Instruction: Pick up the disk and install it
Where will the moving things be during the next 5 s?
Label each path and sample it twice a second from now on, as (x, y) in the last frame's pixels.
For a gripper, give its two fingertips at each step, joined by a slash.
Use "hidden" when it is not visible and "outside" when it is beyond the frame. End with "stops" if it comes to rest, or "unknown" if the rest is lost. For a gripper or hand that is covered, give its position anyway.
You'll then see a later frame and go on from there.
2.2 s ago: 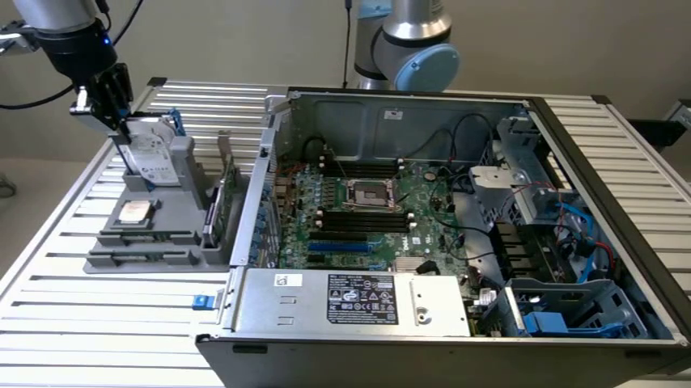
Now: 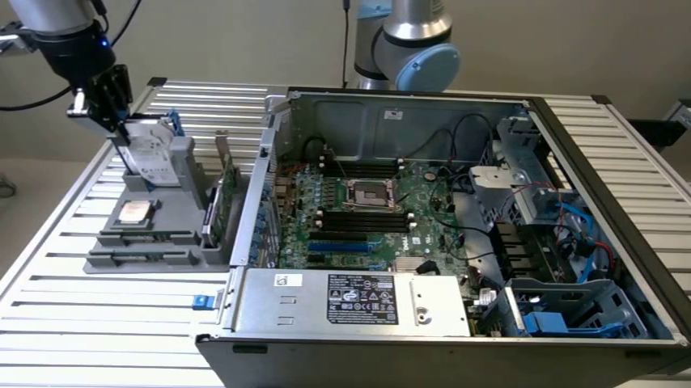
hard disk in blue caddy: (158, 154) (158, 154) (158, 154) (158, 154) (158, 154) (158, 154) (155, 149) (150, 141) (146, 133) (141, 125) (139, 115)
black robot gripper: (123, 144)/(128, 134) (123, 145)/(128, 135) (123, 145)/(127, 136) (123, 145)/(126, 137) (123, 145)/(126, 137) (123, 145)/(126, 137) (120, 141)/(124, 132) (116, 132)/(119, 124) (112, 124)/(115, 116) (107, 116)/(111, 107) (105, 106)/(108, 98)

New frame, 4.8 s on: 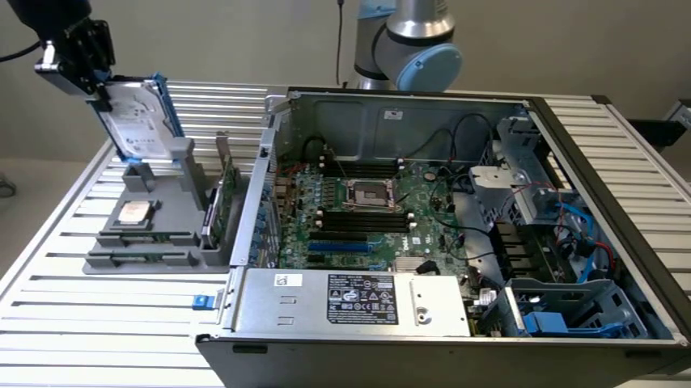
hard disk in blue caddy: (138, 120) (141, 108) (143, 97) (145, 86) (150, 73) (161, 62) (173, 51) (188, 40) (202, 28) (217, 20) (234, 12)
black robot gripper: (105, 111)/(108, 102) (106, 99)/(109, 90) (107, 86)/(110, 78) (108, 74)/(112, 66) (111, 61)/(114, 54) (123, 49)/(126, 42) (135, 37)/(138, 30) (149, 26)/(152, 18) (165, 14)/(168, 8) outside outside

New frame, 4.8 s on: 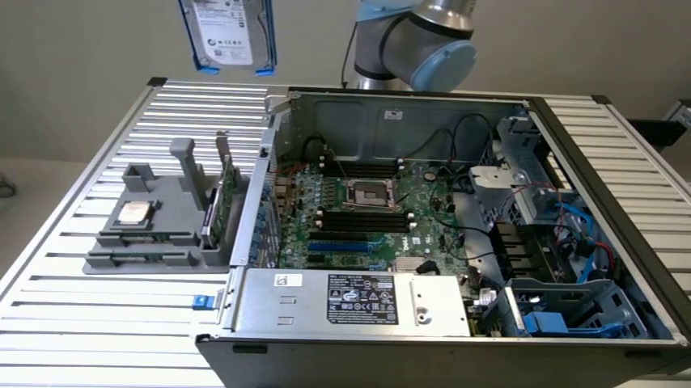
hard disk in blue caddy: (227, 15) (245, 8) (263, 3) (280, 1) (297, 3) (313, 5) (326, 8) (340, 10) (354, 13) (367, 16) (379, 19)

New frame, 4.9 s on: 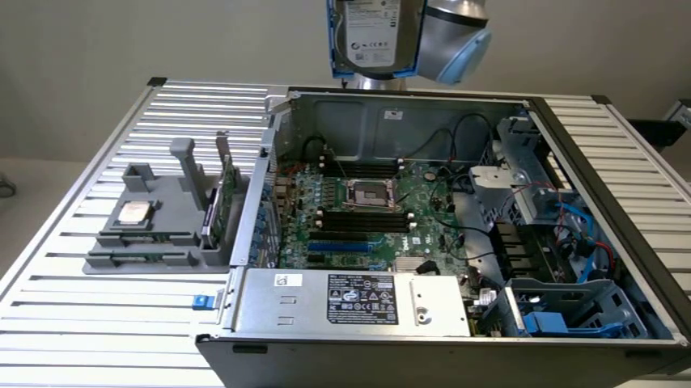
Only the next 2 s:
hard disk in blue caddy: (377, 18) (390, 22) (403, 27) (417, 31) (428, 34)
black robot gripper: outside outside (374, 7)/(375, 1) (388, 10)/(388, 3) (399, 13)/(399, 5)

